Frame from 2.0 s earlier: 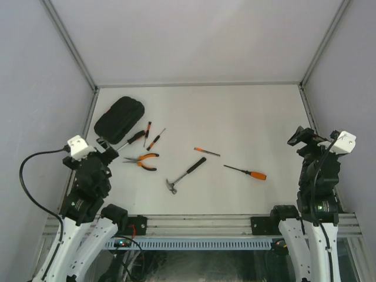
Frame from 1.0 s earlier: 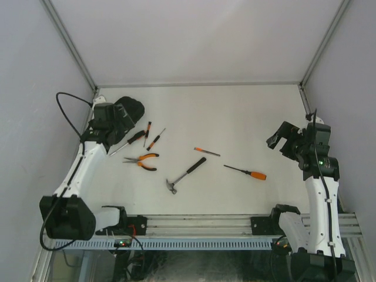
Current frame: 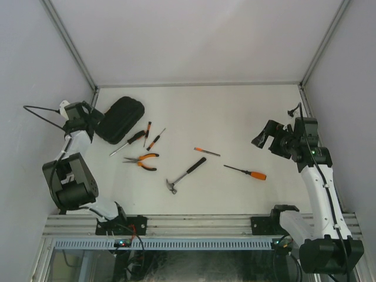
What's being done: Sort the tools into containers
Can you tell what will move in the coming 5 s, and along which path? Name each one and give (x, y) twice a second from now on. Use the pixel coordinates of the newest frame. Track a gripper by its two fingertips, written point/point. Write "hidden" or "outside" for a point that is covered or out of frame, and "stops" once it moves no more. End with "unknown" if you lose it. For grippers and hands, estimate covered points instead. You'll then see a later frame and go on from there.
black tool case: (119, 120) (120, 120) (125, 118) (144, 109) (162, 103) (173, 100) (173, 100) (173, 100) (175, 100) (187, 103) (207, 111)
robot's left gripper: (87, 130)/(98, 116) (91, 133)/(102, 119) (100, 131)/(111, 118) (121, 121)/(134, 111) (141, 115)/(156, 108) (165, 119)/(180, 114) (147, 103)/(162, 97) (151, 104)/(164, 98) (158, 107)/(169, 102) (174, 112)/(183, 109) (194, 126)/(204, 124)
robot's right gripper: (253, 141)/(271, 149) (247, 141)/(265, 148) (244, 142)/(262, 148) (244, 144)/(261, 149) stops

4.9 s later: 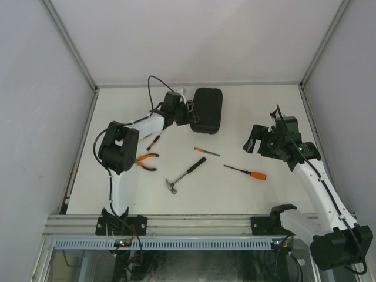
black tool case: (206, 110) (210, 112) (210, 112) (210, 112) (210, 112) (209, 113) (209, 117) (216, 120) (225, 120) stops
robot's left gripper: (191, 122)/(200, 121) (183, 119)/(198, 117) (145, 122)/(163, 117) (130, 126)/(149, 121) (125, 127)/(145, 122) (127, 128)/(146, 123) stops
robot's right gripper: (244, 148)/(263, 152) (244, 133)/(261, 139) (230, 106)/(244, 112) (219, 98)/(234, 103) (212, 101)/(227, 105) (212, 109)/(224, 110) (213, 115)/(224, 114) (224, 120)/(235, 120) (233, 118)/(248, 119) (233, 95)/(249, 98) (225, 95)/(239, 100)

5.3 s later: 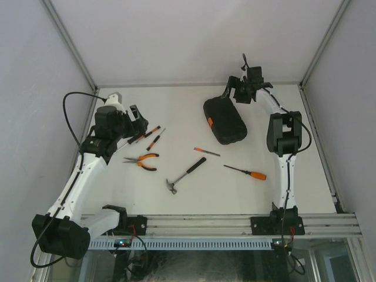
black tool case: (225, 120) (224, 121) (221, 122) (217, 123) (212, 128) stops
robot's left gripper: (129, 126)/(146, 122) (130, 125)/(147, 120) (131, 125)/(148, 120) (135, 127)/(151, 121) (135, 128)/(149, 120) (142, 125)/(154, 116) (162, 132)/(172, 123) (179, 131)/(188, 123) (184, 131)/(192, 122) (187, 133)/(196, 124) (190, 134)/(197, 125)
robot's right gripper: (222, 98)/(236, 101) (220, 108)/(233, 111) (226, 115)/(238, 118) (218, 119)/(230, 120) (214, 124)/(226, 127) (214, 125)/(225, 128) (213, 126)/(224, 129) (217, 127)/(225, 130) (221, 127)/(226, 131) (223, 127)/(227, 131) (225, 127)/(228, 131)

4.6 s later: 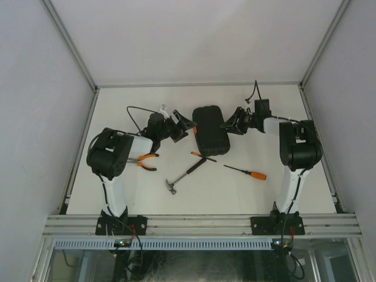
robot's left gripper: (188, 133)/(196, 124) (190, 134)/(197, 125) (195, 131)/(201, 122) (198, 133)/(204, 123) (201, 133)/(205, 125) (199, 133)/(204, 126) (195, 134)/(202, 128) (193, 133)/(200, 127) (192, 133)/(200, 127) (191, 132)/(198, 127) (191, 130)/(196, 127)

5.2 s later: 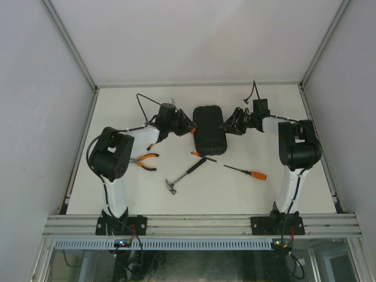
robot's left gripper: (191, 129)/(195, 126) (183, 132)/(186, 130) (180, 136)/(181, 135) (178, 137)/(182, 135) (180, 136)/(187, 133) (183, 133)/(190, 130) (186, 133)/(191, 131) (189, 134)/(191, 134) (189, 135)/(189, 135) (183, 143)/(183, 143) (181, 149)/(182, 149)
robot's right gripper: (222, 128)/(226, 131) (222, 128)/(226, 131) (222, 128)/(226, 131) (224, 122)/(228, 123) (226, 122)/(234, 123) (223, 120)/(233, 119) (225, 120)/(234, 120) (225, 118)/(234, 117) (226, 118)/(235, 117) (219, 121)/(231, 119) (196, 144)/(211, 133)

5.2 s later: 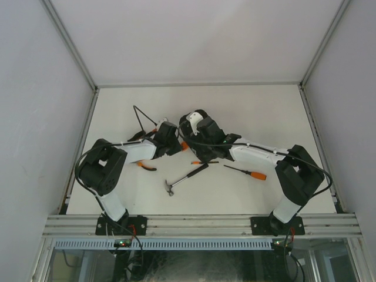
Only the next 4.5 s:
black tool case: (202, 135) (202, 135) (203, 134) (206, 129) (209, 126) (213, 126) (215, 129) stops
robot's left gripper: (181, 149)/(182, 149) (182, 149)/(182, 149) (183, 149)/(183, 149) (183, 149)/(183, 149) (183, 149)/(183, 149) (182, 150)/(182, 150) (182, 149)/(183, 149) (181, 148)/(183, 148) (171, 142)/(179, 139) (145, 104)/(159, 97)
robot's right gripper: (194, 146)/(208, 133) (194, 147)/(206, 133) (197, 143)/(209, 130) (213, 121)/(228, 114) (229, 112)/(240, 112) (239, 112)/(247, 115) (250, 115)/(259, 120) (263, 113)/(276, 120) (258, 117)/(274, 123) (220, 129)/(233, 127)

